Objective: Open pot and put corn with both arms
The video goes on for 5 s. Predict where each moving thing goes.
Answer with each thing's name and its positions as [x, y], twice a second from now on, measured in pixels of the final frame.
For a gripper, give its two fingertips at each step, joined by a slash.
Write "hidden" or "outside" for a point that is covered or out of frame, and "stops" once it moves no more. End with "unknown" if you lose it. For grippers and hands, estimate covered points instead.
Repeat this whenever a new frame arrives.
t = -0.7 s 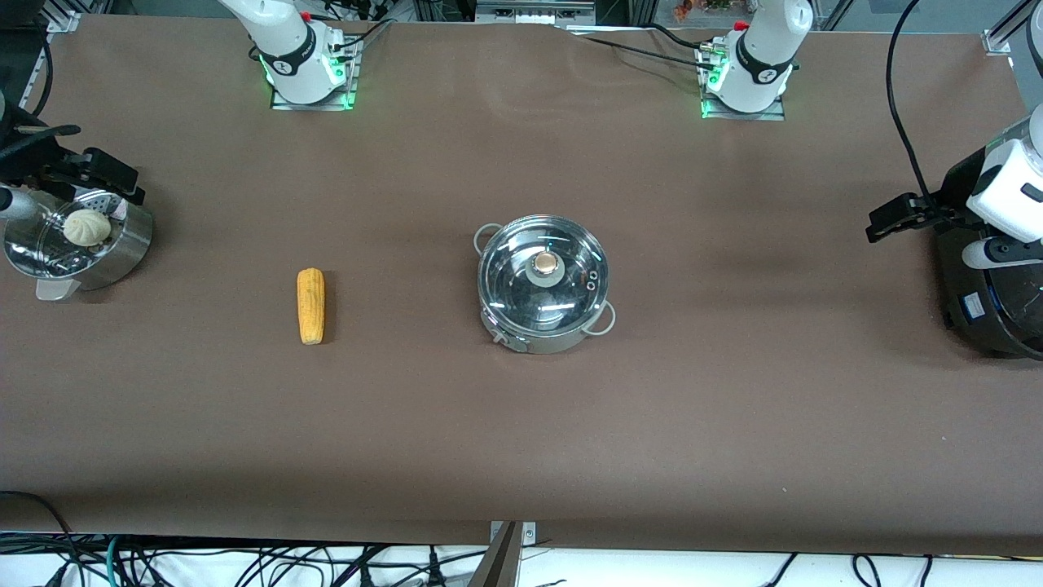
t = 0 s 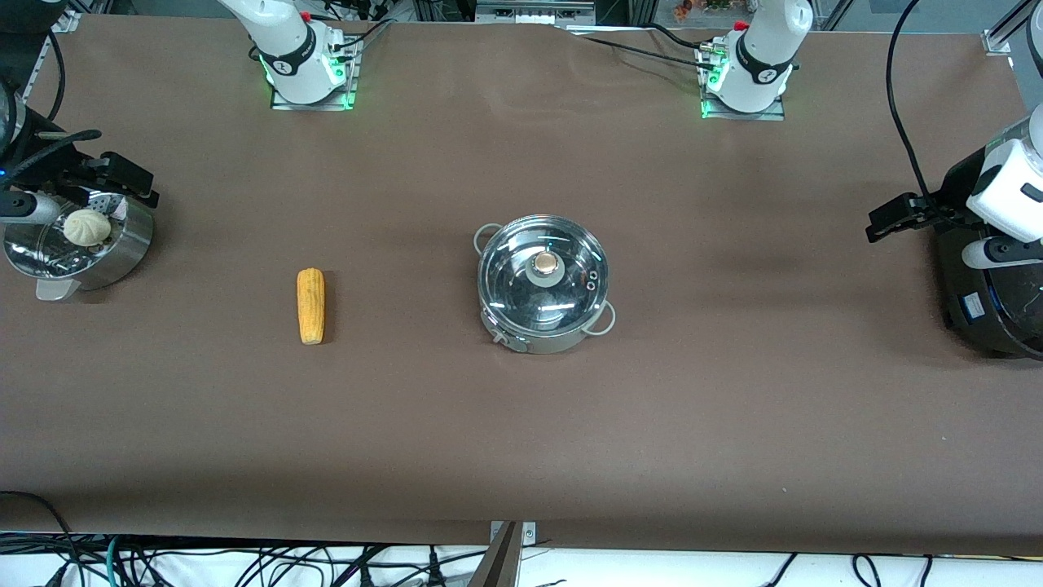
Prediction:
yellow corn cob: [310, 305] [310, 305] [310, 305] [310, 305] [310, 305] [312, 305] [317, 305] [300, 296] [262, 277] [266, 250] [373, 238]
round glass lid with knob: [544, 274] [544, 274] [544, 274] [544, 274] [544, 274] [544, 274] [544, 274] [543, 274] [542, 274] [567, 276] [652, 280]
robot's left gripper: [870, 236]/[933, 229] [879, 234]/[943, 227] [874, 227]/[938, 220] [773, 223]/[834, 217] [622, 247]/[676, 237] [527, 267]/[577, 259] [510, 273]/[558, 265] [519, 275]/[556, 269] [527, 274]/[552, 270] [541, 267]/[567, 262] [634, 283]/[663, 280]
robot's right gripper: [92, 200]/[154, 202] [100, 193]/[161, 194] [106, 217]/[167, 217] [156, 244]/[213, 241] [253, 297]/[299, 291] [296, 307]/[337, 300] [311, 307]/[331, 304] [295, 299]/[314, 295] [261, 282]/[278, 279] [245, 246]/[265, 244] [367, 236]/[386, 236]

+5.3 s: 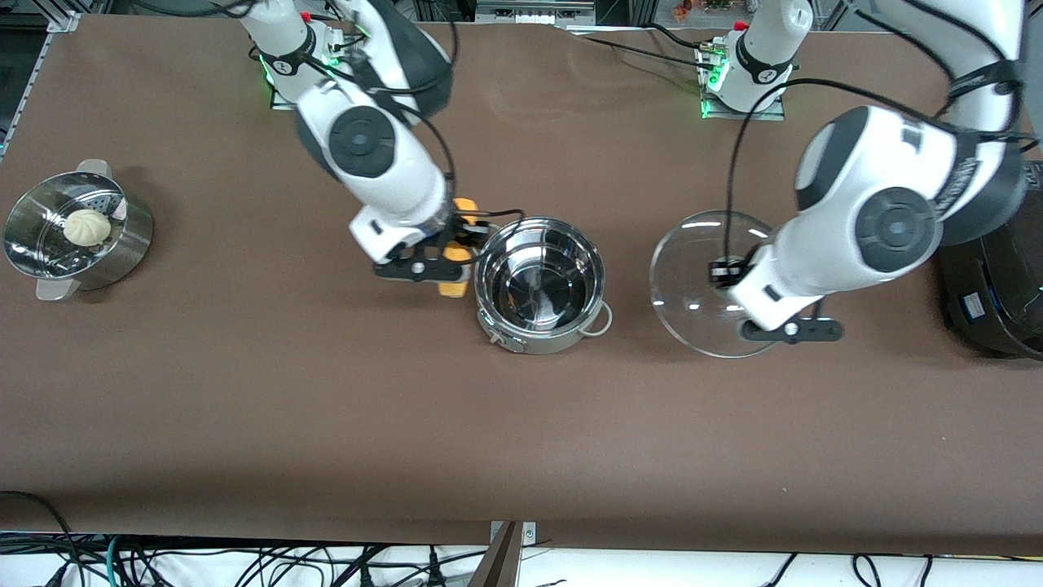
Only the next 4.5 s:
yellow corn cob: [458, 248] [528, 265] [533, 277] stops
round glass lid with knob: [724, 284] [802, 287] [769, 304] [758, 313] stops
robot's left gripper: [719, 281]/[749, 282] [801, 288]/[828, 290] [766, 303]/[789, 306] [756, 311]/[777, 313] [763, 316]/[806, 319] [819, 279]/[873, 275] [849, 225]/[914, 218] [864, 213]/[932, 205] [876, 214]/[944, 205] [878, 214]/[946, 205]
robot's right gripper: [452, 248]/[470, 249] [523, 264]/[539, 264] [527, 275]/[542, 275] [514, 278]/[555, 278] [492, 275]/[541, 276] [355, 291]/[411, 291] [164, 272]/[232, 273] [89, 209]/[152, 215] [84, 194]/[145, 198] [78, 204]/[139, 208]

